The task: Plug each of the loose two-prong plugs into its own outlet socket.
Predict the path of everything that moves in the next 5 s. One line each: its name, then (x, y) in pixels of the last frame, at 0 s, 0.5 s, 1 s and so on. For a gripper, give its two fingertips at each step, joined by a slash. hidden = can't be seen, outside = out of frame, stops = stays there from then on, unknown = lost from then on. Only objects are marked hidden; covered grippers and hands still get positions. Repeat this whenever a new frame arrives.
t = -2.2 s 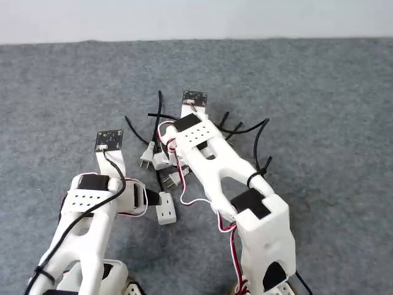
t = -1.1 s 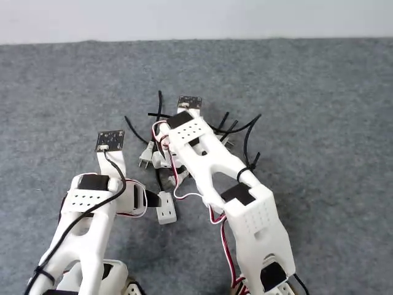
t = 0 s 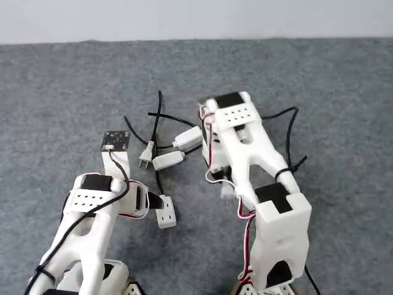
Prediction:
white two-prong plug: (227, 188) (230, 195) (232, 202) (233, 205) (233, 206) (232, 205) hidden hidden hidden hidden hidden
left gripper: (126, 203)/(163, 203) (126, 203)/(163, 203) (126, 203)/(163, 203) (126, 203)/(163, 203) (126, 203)/(163, 203) (126, 203)/(163, 203) (106, 192)/(143, 195) (96, 189)/(126, 201) (109, 194)/(128, 214) (118, 196)/(129, 223) (120, 197)/(129, 224)
right gripper: (220, 179)/(233, 178) (223, 186)/(237, 185) (226, 193)/(241, 191) (227, 195)/(243, 193) (226, 201)/(240, 198) (225, 201)/(239, 198) (223, 193)/(236, 189) (173, 201)/(184, 192) (172, 202)/(183, 194) stops

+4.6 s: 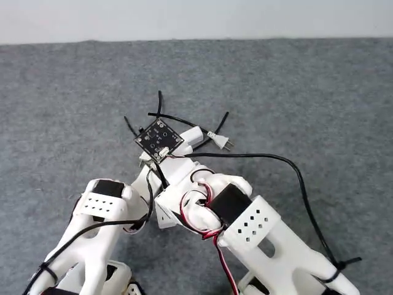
white outlet socket: (165, 212) (165, 212) (165, 212) (165, 213) (165, 213) (165, 213) (166, 215) (170, 219) (173, 227) (172, 230) hidden
white outlet socket: (168, 160) (168, 160) (168, 160) (170, 163) (176, 171) stops
left gripper: (120, 197)/(129, 224) (120, 197)/(129, 224) (107, 187)/(131, 195) (105, 186)/(128, 193) (104, 186)/(127, 193) (104, 186)/(127, 193) (104, 186)/(127, 193) (104, 186)/(127, 193) (104, 186)/(127, 193) (104, 186)/(127, 193) (101, 184)/(123, 191)
right gripper: (169, 204)/(181, 196) (169, 202)/(181, 195) (174, 196)/(187, 191) (165, 204)/(177, 199) (162, 205)/(175, 200) (160, 205)/(173, 199) (161, 208)/(173, 202) (164, 215)/(176, 208) (168, 222)/(178, 213) (167, 227)/(178, 219) (162, 230)/(174, 221)

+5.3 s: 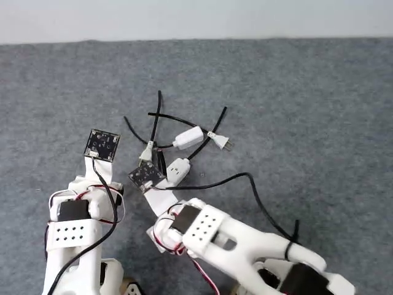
white two-prong plug: (219, 141) (219, 141) (232, 120) (232, 120) (232, 120) (232, 120) (232, 120) (232, 120) (232, 120) (233, 121) (229, 130)
white outlet socket: (177, 172) (177, 172) (256, 153) (259, 155) (261, 155) (261, 155) (261, 155) (261, 155) (260, 156) (254, 162) (235, 178)
white outlet socket: (188, 138) (188, 138) (200, 134) stops
right gripper: (162, 226)/(173, 218) (161, 214)/(172, 206) (270, 176)/(284, 178) (338, 201)/(350, 208) (379, 215)/(389, 226) outside outside (299, 165)/(316, 166) (252, 157)/(267, 147) (246, 162)/(260, 152) (226, 175)/(242, 167)

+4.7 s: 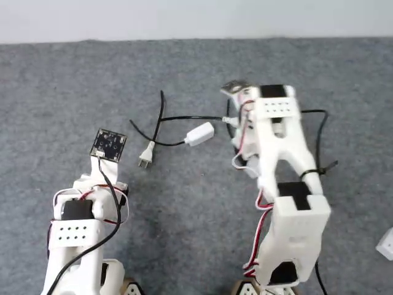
white two-prong plug: (233, 122) (226, 135) stops
white outlet socket: (252, 165) (223, 187) (226, 207) (230, 206) (229, 207) (239, 203) (247, 202) stops
right gripper: (243, 163)/(257, 154) (215, 183)/(232, 176) (218, 201)/(234, 194) (222, 197)/(238, 191) (220, 202)/(236, 194) (231, 199)/(247, 192) (239, 198)/(257, 192) (239, 171)/(259, 164) (231, 151)/(249, 140) (222, 130)/(239, 117) (215, 132)/(232, 118)

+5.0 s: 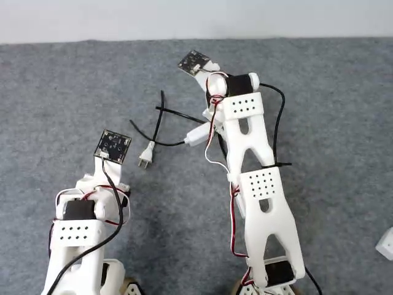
white two-prong plug: (226, 135) (225, 136) (225, 136) (227, 134) (225, 124) (232, 108) (232, 118) (195, 159) (173, 183) hidden hidden
left gripper: (106, 184)/(129, 192) (106, 184)/(129, 192) (107, 184)/(130, 194) (107, 184)/(130, 194) (107, 184)/(130, 194) (108, 185)/(130, 194) (111, 188)/(133, 197) (114, 190)/(134, 200) (117, 192)/(136, 204) (120, 197)/(139, 210) (124, 202)/(142, 215)
right gripper: (215, 132)/(232, 118) (218, 141)/(233, 128) (220, 141)/(230, 130) (222, 139)/(231, 128) (220, 129)/(229, 119) (227, 112)/(238, 104) (225, 120)/(238, 114) (189, 162)/(201, 154) (169, 187)/(180, 178) (172, 186)/(183, 177) (174, 185)/(186, 176)

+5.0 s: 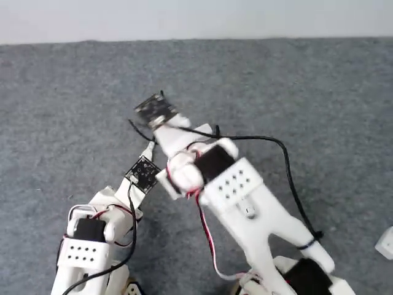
white two-prong plug: hidden hidden (254, 194) hidden hidden (258, 187) (226, 207) (214, 210) (243, 194) (278, 194) (318, 204)
white outlet socket: (247, 202) (247, 202) (247, 202) (248, 203) (248, 204) (249, 205) (242, 207) (236, 210) hidden hidden hidden
left gripper: (124, 202)/(142, 215) (125, 202)/(143, 216) (126, 203)/(144, 217) (126, 203)/(144, 217) (126, 203)/(144, 217) (126, 203)/(144, 217) (126, 203)/(144, 217) (126, 203)/(144, 217) (126, 203)/(144, 217) (125, 201)/(148, 215) (125, 198)/(153, 213)
right gripper: (174, 185)/(186, 176) (208, 189)/(220, 183) (241, 194)/(255, 190) (248, 197)/(262, 192) (249, 199)/(263, 193) (247, 205)/(262, 197) (228, 212)/(245, 204) (227, 213)/(243, 204) (257, 199)/(274, 197) (291, 199)/(307, 201) (327, 206)/(341, 214)

